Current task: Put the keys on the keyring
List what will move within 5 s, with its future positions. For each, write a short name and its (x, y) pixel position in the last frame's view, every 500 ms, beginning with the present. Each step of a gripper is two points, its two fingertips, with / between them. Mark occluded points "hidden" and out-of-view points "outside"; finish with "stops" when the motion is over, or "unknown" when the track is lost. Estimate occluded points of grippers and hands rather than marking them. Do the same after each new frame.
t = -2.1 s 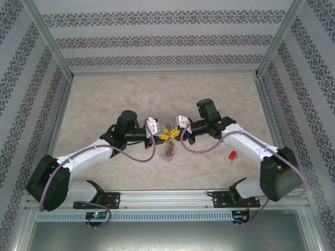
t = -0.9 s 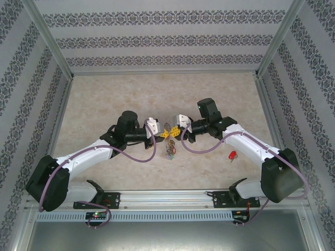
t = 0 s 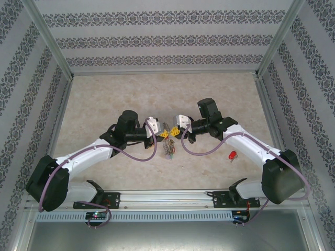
key with red tag: (233, 156) (233, 156) (233, 156) (233, 156) (233, 156) (233, 156) (232, 155) (225, 152) (216, 147) stops
robot's right gripper: (171, 134)/(171, 134) (170, 135)/(170, 134) (170, 135)/(170, 134) (205, 118)/(210, 117) (232, 144)/(238, 149) (233, 148)/(238, 152) (232, 151)/(237, 155) (229, 151)/(229, 151) (214, 142)/(217, 142) stops

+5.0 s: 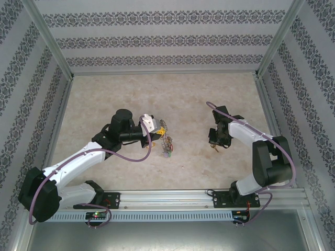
key with red tag: (214, 146) (214, 146) (214, 146) (214, 146) (214, 145) (214, 145) (211, 142) (196, 135) (183, 138) (174, 139) (172, 140)
robot's right gripper: (214, 143)/(216, 143) (214, 143)/(215, 144) (213, 143)/(215, 143) (214, 142)/(215, 143) (214, 142)/(215, 142) (213, 142)/(215, 142) (214, 139)/(214, 139) (197, 130)/(197, 130) (183, 138)/(184, 138) (174, 137)/(174, 136) (170, 134)/(170, 134)

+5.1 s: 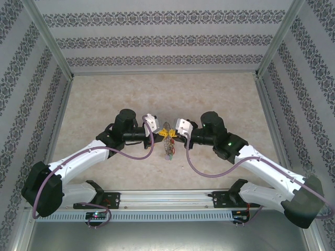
large metal keyring with small rings: (168, 139) (168, 138) (168, 136) (168, 134) (169, 131) (169, 128) (170, 131) (171, 136) stops
key with red tag: (171, 140) (171, 139) (171, 136) (172, 133) (173, 129) (174, 125) (170, 136) (164, 151) (160, 150) (157, 149) (155, 146)
robot's left gripper: (168, 134)/(168, 135) (168, 133)/(168, 133) (168, 131)/(168, 132) (167, 129)/(167, 130) (167, 129)/(167, 129) (169, 132)/(169, 132) (169, 129)/(171, 134) (169, 125)/(172, 132) (170, 125)/(173, 133) (172, 127)/(174, 133) (172, 128)/(174, 132)
robot's right gripper: (170, 133)/(170, 133) (170, 130)/(170, 130) (172, 128)/(172, 128) (171, 125)/(171, 125) (173, 123)/(173, 123) (178, 120)/(179, 120) (176, 122)/(176, 122) (176, 123)/(176, 123) (173, 128)/(173, 128) stops

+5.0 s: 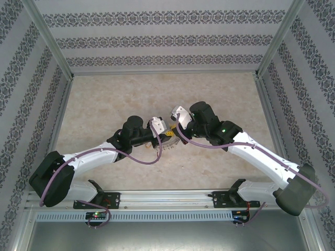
large metal keyring with small rings: (168, 136) (167, 140) (170, 142) (171, 143) stops
robot's left gripper: (172, 128)/(174, 132) (173, 134)/(174, 138) (173, 134)/(175, 142) (163, 133)/(165, 140) (171, 141)/(174, 146) (172, 136)/(176, 141) (173, 135)/(176, 138) (170, 132)/(174, 137) (163, 130)/(168, 135) (170, 136)/(173, 140) (173, 136)/(176, 139)

